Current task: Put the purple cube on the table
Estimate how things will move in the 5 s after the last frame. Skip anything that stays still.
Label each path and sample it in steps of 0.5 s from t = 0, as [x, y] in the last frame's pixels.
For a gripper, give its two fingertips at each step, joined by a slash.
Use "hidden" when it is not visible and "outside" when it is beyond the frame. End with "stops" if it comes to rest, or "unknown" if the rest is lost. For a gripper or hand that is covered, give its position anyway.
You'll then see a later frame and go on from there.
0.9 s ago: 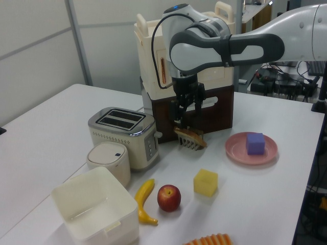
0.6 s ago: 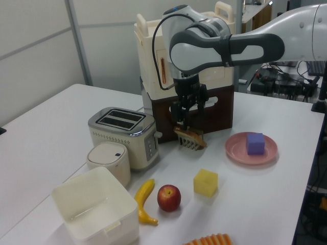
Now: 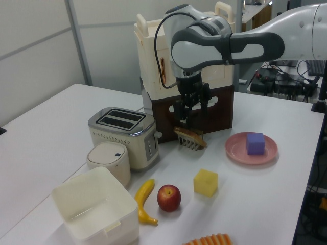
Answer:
purple cube: [255, 143] [255, 143] [255, 143] [255, 143] [255, 143] [253, 143] [230, 140] [207, 167] [202, 184] [198, 194] [198, 194]
gripper: [205, 114]/[188, 127] [225, 107]/[209, 118] [240, 125]/[233, 137] [257, 128]/[257, 140] [253, 135]/[255, 147] [250, 135]/[252, 143] [226, 132]/[225, 140] [204, 158]/[199, 167] [198, 176]/[193, 187] [198, 165]/[189, 182] [203, 116]/[187, 130]

